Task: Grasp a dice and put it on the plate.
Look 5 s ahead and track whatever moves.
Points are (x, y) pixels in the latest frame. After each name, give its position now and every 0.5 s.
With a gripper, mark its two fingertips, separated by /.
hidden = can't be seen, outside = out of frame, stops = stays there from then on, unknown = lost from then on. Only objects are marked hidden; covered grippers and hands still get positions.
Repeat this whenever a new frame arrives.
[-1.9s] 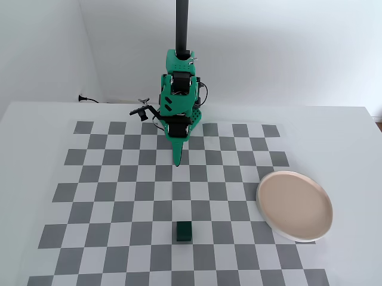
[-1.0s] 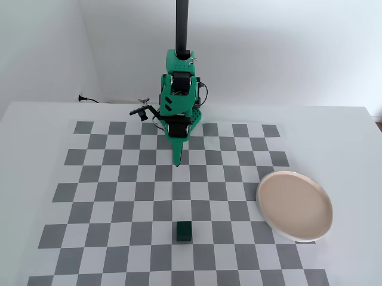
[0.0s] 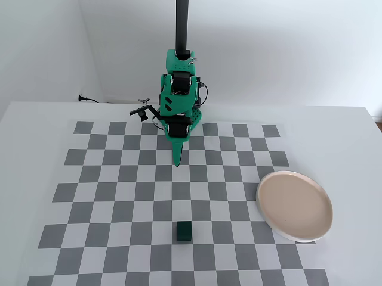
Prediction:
gripper: (176, 167)/(176, 167) (176, 167)/(176, 167) (176, 167)/(176, 167) (179, 170)/(179, 170) (176, 171)/(176, 171) (175, 172)/(175, 172) (175, 175)/(188, 175) (175, 176)/(195, 176) (176, 179)/(196, 180) (170, 197)/(192, 199) (170, 217)/(195, 217)

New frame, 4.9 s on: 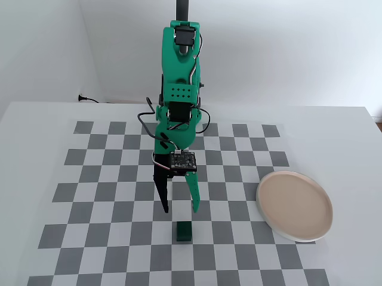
dark green cube: (184, 231) (184, 231) (184, 231) (184, 231) (181, 231) (196, 226) (238, 209) (272, 190) (291, 170) (297, 170) (299, 189)
gripper: (168, 213)/(193, 214) (175, 225)/(200, 225) (173, 236)/(196, 236) (171, 240)/(183, 240) (170, 240)/(182, 240) (188, 235)/(201, 235) (232, 221)/(245, 217) (271, 203)/(282, 197) (290, 182)/(297, 175) (300, 177)/(307, 169) (295, 201)/(303, 193)

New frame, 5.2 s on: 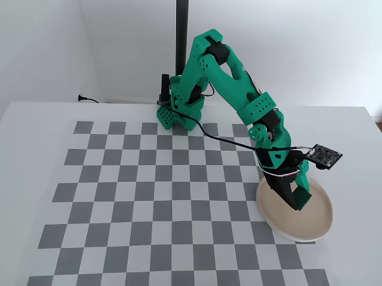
dark green cube: (300, 198) (298, 204) (296, 209) stops
gripper: (297, 208)/(305, 201) (295, 216)/(303, 208) (294, 216)/(308, 204) (292, 210)/(308, 197) (275, 191)/(287, 184) (242, 178)/(242, 178) (225, 180)/(225, 180) (217, 184)/(217, 184) (211, 190)/(212, 190) (203, 191)/(203, 191) (196, 186)/(196, 186)

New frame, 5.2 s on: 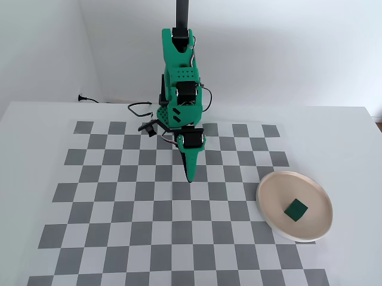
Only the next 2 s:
gripper: (190, 184)/(190, 184) (176, 174)/(176, 174) (175, 171)/(175, 171) stops

